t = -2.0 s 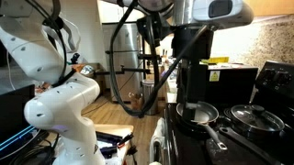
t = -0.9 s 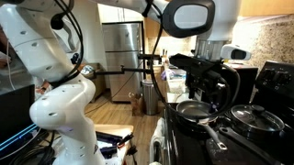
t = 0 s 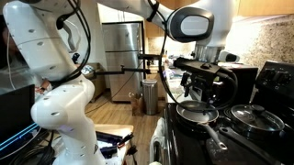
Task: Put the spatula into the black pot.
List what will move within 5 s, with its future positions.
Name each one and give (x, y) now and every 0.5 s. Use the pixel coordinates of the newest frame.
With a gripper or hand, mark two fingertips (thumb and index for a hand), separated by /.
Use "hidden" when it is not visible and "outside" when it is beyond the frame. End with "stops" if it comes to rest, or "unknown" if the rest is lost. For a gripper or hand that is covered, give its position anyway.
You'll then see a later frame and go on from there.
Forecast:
human hand on the left: outside (8, 62)/(9, 66) outside outside outside (2, 66)/(4, 69) (8, 65)/(12, 68) (16, 67)/(22, 70) (7, 68)/(13, 72) (9, 69)/(15, 73) (14, 73)/(20, 76)
human hand on the right: (40, 88)/(36, 91) (39, 88)/(36, 92) (39, 88)/(36, 92) (39, 88)/(36, 92) (39, 88)/(36, 92) (37, 86)/(35, 90) (37, 84)/(40, 89) (39, 83)/(46, 88) (42, 83)/(49, 88) stops
gripper: (207, 107)/(187, 97) (198, 102)/(180, 96) (194, 100)/(179, 95) (191, 99)/(176, 94) (179, 97)/(166, 94) (174, 97)/(162, 94) (167, 99)/(156, 96) (174, 101)/(163, 99) (175, 103)/(165, 100) stops

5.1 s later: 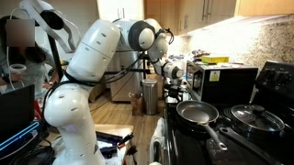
human hand on the left: (15, 74)/(21, 77) (14, 72)/(20, 75) (11, 70)/(17, 73) (9, 69)/(14, 72) (10, 70)/(15, 74) (7, 70)/(12, 74) outside outside outside (7, 66)/(13, 69) (12, 68)/(18, 71)
gripper: (176, 106)/(166, 103) (177, 108)/(168, 106) (178, 107)/(167, 105) (179, 107)/(168, 104) (178, 107)/(171, 105) (175, 106)/(171, 105) (175, 105)/(171, 104) (169, 101)/(165, 100) (171, 100)/(162, 98) (174, 101)/(163, 98) (175, 102)/(164, 99)

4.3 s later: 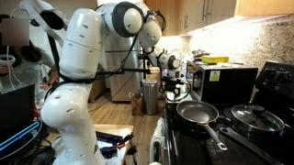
human hand on the left: (5, 65)/(11, 68) (10, 67)/(16, 70) (14, 69)/(20, 72) (17, 70)/(23, 73) (15, 69)/(21, 73) (16, 63)/(22, 67) (17, 56)/(23, 61) outside outside outside outside
gripper: (174, 100)/(162, 98) (174, 101)/(163, 99) (177, 103)/(166, 101) (178, 104)/(167, 102) (176, 104)/(170, 103) (172, 104)/(169, 103) (173, 102)/(169, 101) (176, 99)/(172, 99) (181, 96)/(177, 96) (182, 98)/(177, 97) (175, 97)/(170, 96)

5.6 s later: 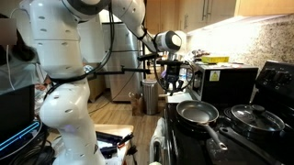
wooden spatula: (175, 94) (179, 94) (182, 90) (186, 90) (201, 91) (209, 95) (216, 98) (246, 108) (255, 113) (254, 115) (255, 118)
human hand on the right: (36, 84)/(42, 89) (37, 84)/(43, 89) (38, 84)/(44, 89) (38, 84)/(44, 89) (39, 84)/(45, 89) (39, 84)/(46, 89) (40, 84)/(46, 89) (41, 84)/(47, 89) stops
gripper: (171, 97)/(166, 96) (175, 95)/(171, 95) (174, 90)/(171, 89) (176, 90)/(173, 89) (186, 93)/(183, 90) (186, 95)/(184, 91) (188, 97)/(186, 94) (211, 102)/(208, 99) (222, 109)/(219, 106) (230, 113)/(226, 108) (241, 122)/(235, 114)

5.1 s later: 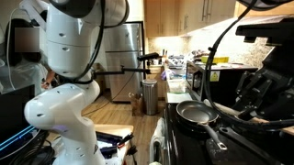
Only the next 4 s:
wooden spatula: (255, 119) (255, 130) (259, 141) (261, 148) (265, 152) (272, 156) (277, 159) stops
human hand on the left: outside (1, 81)/(3, 86) (2, 80)/(6, 85) (3, 84)/(7, 89) (3, 84)/(7, 89) (2, 81)/(6, 86) (1, 76)/(4, 81) (1, 69)/(3, 74) (1, 72)/(5, 77)
gripper: (241, 121)/(235, 114) (240, 127)/(235, 120) (252, 147)/(247, 138) (265, 156)/(261, 147) outside/(266, 158) (269, 163)/(264, 150) (282, 161)/(270, 134) outside/(277, 111) outside

